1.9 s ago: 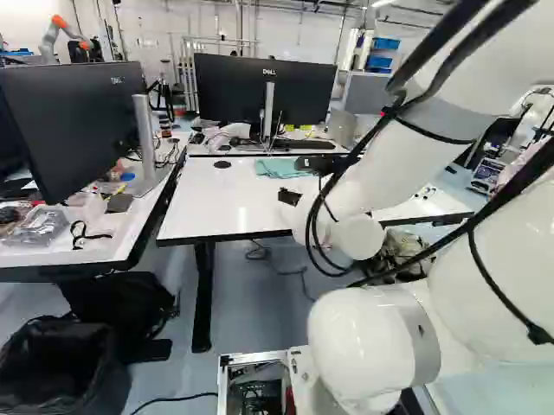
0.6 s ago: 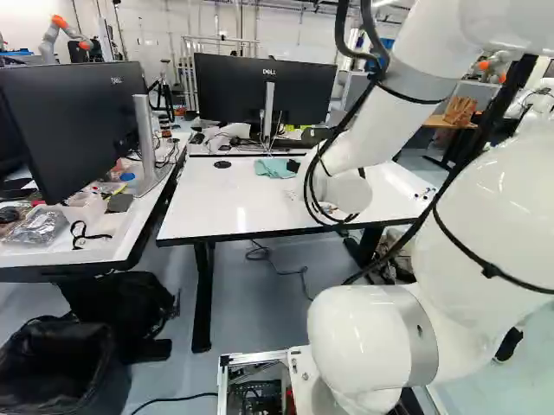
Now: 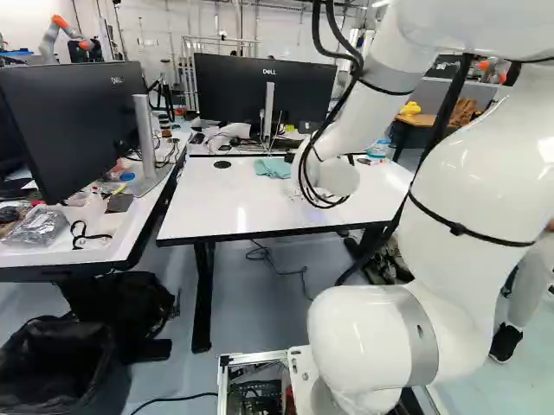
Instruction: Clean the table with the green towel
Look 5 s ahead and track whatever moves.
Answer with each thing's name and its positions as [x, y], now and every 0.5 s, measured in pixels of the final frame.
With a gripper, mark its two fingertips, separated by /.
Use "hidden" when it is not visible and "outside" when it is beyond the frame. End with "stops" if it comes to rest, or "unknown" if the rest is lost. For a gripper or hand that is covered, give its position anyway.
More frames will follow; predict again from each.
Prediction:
robot's right gripper: [291, 155]/[323, 157] [288, 150]/[319, 152] [286, 146]/[316, 148] [284, 145]/[312, 147] [281, 150]/[308, 151] [280, 159]/[307, 160] [280, 168]/[307, 170] [285, 169]/[302, 170] [292, 169]/[294, 169] [292, 163]/[295, 163] [293, 156]/[296, 156]

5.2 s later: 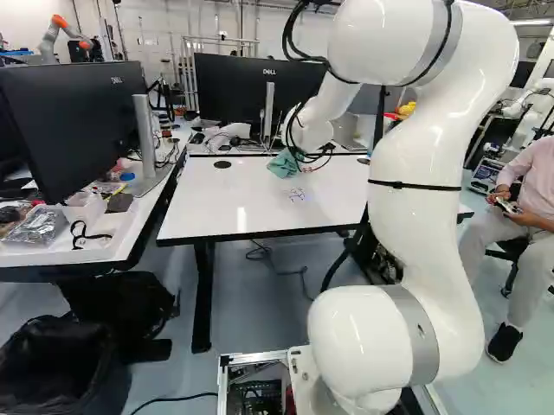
green towel: [287, 163] [287, 163] [285, 168] [282, 175] [280, 181] [278, 186] [277, 191] [277, 194] stops
robot's right gripper: [294, 153]/[297, 153] [293, 153]/[296, 153] [292, 157]/[295, 158] [290, 162]/[293, 162] [288, 168]/[291, 168] [286, 173]/[290, 172] [286, 178]/[289, 177] [286, 185]/[290, 185] [287, 193]/[291, 192] [287, 195]/[291, 195] [286, 201]/[290, 201]

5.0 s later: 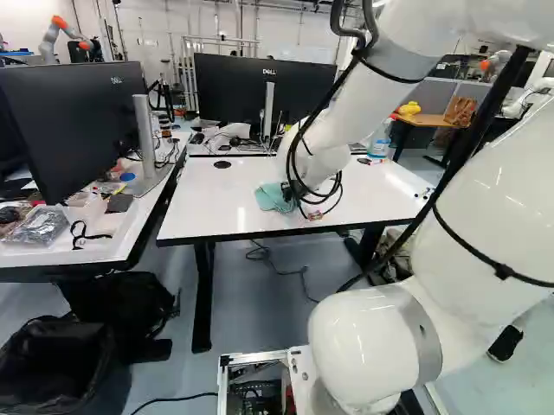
green towel: [278, 196] [279, 196] [286, 195] [295, 192] [301, 188] [297, 185] [291, 186] [285, 191] [280, 197] [278, 201] [287, 197]
robot's right gripper: [286, 201]/[290, 201] [287, 201]/[291, 201] [298, 198]/[302, 198] [309, 194]/[313, 194] [312, 188]/[315, 189] [306, 183]/[309, 183] [295, 183]/[298, 183] [288, 188]/[292, 188] [285, 195]/[288, 195] [290, 201]/[294, 201] [300, 197]/[304, 197]

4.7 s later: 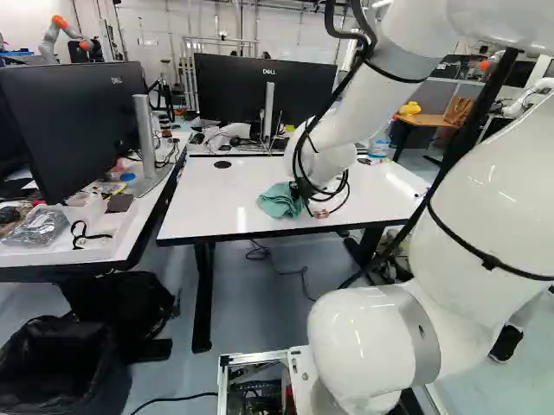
green towel: [281, 200] [291, 195] [290, 189] [287, 186] [281, 188] [275, 193] [273, 200] [276, 203] [284, 202] [298, 199] [309, 197]
robot's right gripper: [295, 200]/[299, 200] [301, 194]/[305, 194] [299, 187]/[302, 187] [293, 182]/[296, 182] [285, 185]/[289, 185] [281, 191]/[285, 191] [282, 199]/[285, 199] [286, 203]/[290, 203] [298, 195]/[301, 195] [310, 190]/[314, 190] [322, 187]/[325, 187]

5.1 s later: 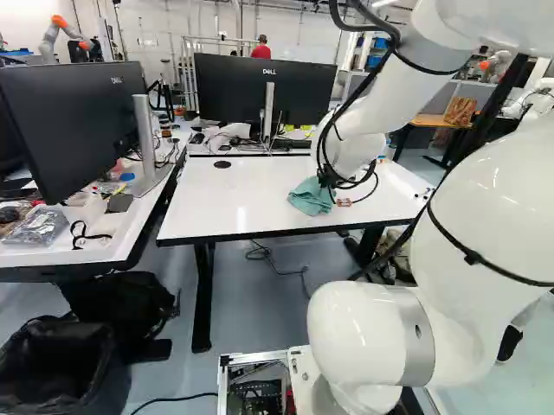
green towel: [311, 196] [311, 196] [307, 190] [297, 185] [285, 183] [272, 180] [258, 179] [245, 177] [231, 178] [222, 178] [222, 181]
robot's right gripper: [323, 187]/[326, 187] [322, 187]/[326, 187] [312, 177]/[316, 177] [300, 170]/[304, 170] [286, 168]/[290, 168] [272, 167]/[276, 167] [258, 165]/[262, 165] [244, 165]/[248, 164] [230, 165]/[234, 164] [221, 165]/[225, 165] [222, 170]/[226, 169]

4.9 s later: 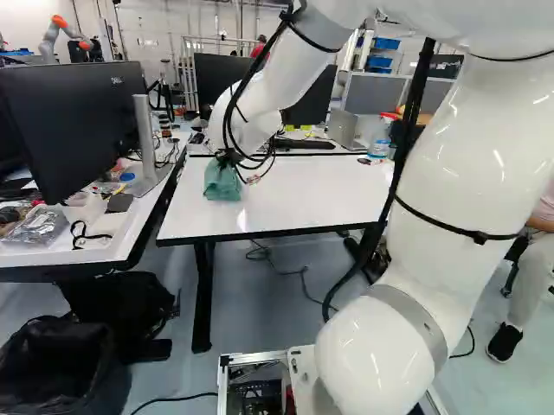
green towel: [222, 180] [222, 184] [222, 186] [222, 188] [223, 188] [229, 186] [229, 182] [225, 181] [221, 179] [216, 184] [212, 190]
robot's right gripper: [222, 168]/[225, 168] [222, 177]/[226, 176] [223, 186]/[227, 185] [224, 188]/[227, 187] [225, 190]/[229, 189] [234, 185]/[238, 184] [235, 178]/[238, 178] [231, 174]/[234, 173] [220, 176]/[223, 176] [212, 182]/[216, 181] [210, 189]/[213, 188]

